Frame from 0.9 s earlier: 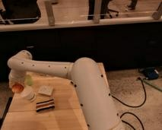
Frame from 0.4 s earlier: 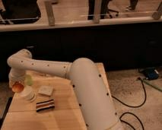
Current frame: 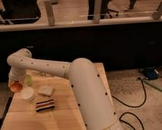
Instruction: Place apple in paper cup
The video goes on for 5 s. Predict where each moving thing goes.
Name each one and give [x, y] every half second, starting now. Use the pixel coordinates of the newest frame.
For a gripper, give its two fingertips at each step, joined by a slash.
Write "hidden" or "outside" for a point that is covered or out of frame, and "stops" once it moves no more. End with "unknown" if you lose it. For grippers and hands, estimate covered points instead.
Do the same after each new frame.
red apple: [16, 87] [15, 88] [16, 88] [15, 88] [16, 88] [16, 88] [16, 88] [16, 88] [19, 86] [24, 86] [25, 89]
robot's right gripper: [19, 87]/[6, 88] [20, 88]/[5, 89] [20, 88]/[5, 89] [20, 88]/[5, 89] [20, 88]/[5, 89] [21, 88]/[4, 90] [21, 88]/[4, 90] [18, 88]/[7, 89] [16, 87]/[14, 87] [24, 87]/[17, 87] [30, 87]/[12, 87]

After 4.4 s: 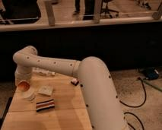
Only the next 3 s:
red apple: [24, 86] [25, 88] [26, 90] [27, 93] stops
robot's right gripper: [22, 87]/[17, 87] [29, 87]/[13, 87] [32, 87]/[10, 87] stops

